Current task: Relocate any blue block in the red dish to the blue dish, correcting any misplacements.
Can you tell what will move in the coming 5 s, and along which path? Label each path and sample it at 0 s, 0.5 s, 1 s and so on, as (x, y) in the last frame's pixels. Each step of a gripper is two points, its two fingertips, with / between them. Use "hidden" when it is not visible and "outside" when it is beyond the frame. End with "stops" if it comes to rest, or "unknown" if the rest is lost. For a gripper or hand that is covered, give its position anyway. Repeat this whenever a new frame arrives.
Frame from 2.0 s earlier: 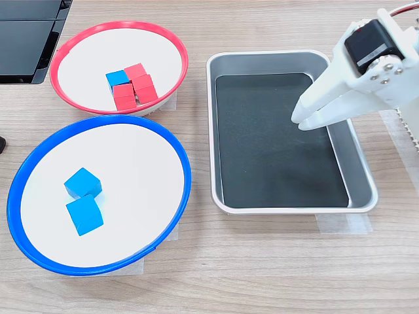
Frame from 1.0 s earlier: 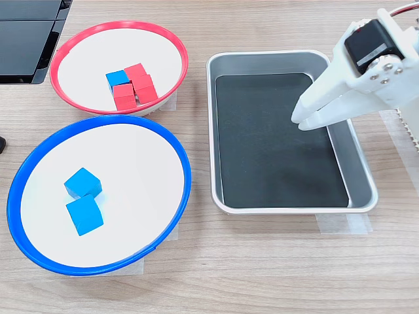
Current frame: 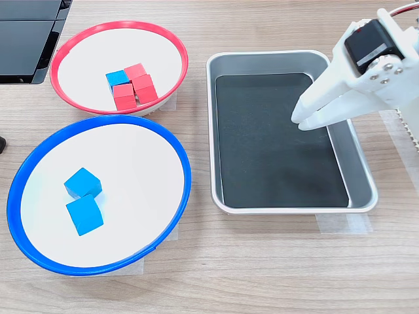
red block: (136, 75) (136, 75) (136, 75) (136, 75) (136, 75) (136, 75) (136, 75) (136, 75) (136, 75) (137, 79) (139, 84)
gripper: (306, 126)/(306, 126) (306, 126)/(306, 126) (304, 125)/(304, 125) (263, 64)/(263, 64) (146, 19)/(146, 19) (111, 25)/(107, 23) (102, 34)/(95, 29) (112, 42)/(101, 36) (117, 56)/(105, 50) (121, 70)/(108, 65) (125, 77)/(110, 72)

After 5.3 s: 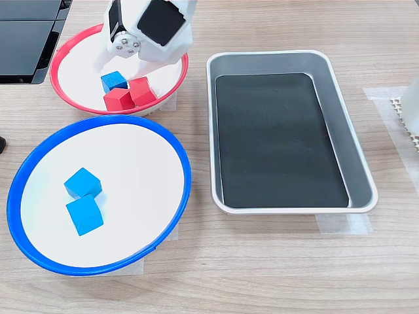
blue block: (114, 83) (118, 81) (124, 80) (116, 62) (103, 51) (126, 108) (126, 139) (123, 159) (122, 180) (121, 200) (121, 200)
red block: (143, 95) (135, 98) stops
gripper: (124, 88)/(108, 83) (134, 95)/(115, 90) (134, 95)/(124, 93) (123, 81)/(122, 81) (100, 45)/(98, 44) (141, 125)/(140, 125) (137, 153)/(136, 153) (139, 173)/(138, 173) (132, 196)/(130, 196) (143, 192)/(123, 192) (106, 102)/(105, 101)

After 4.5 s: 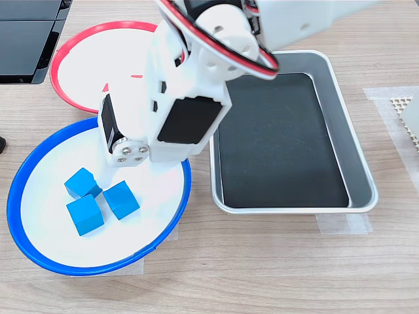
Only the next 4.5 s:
gripper: (143, 192)/(123, 192) (106, 102)/(105, 101) (212, 66)/(212, 66) (256, 92)/(256, 91) (278, 103)/(278, 103) (278, 110)/(278, 110) stops

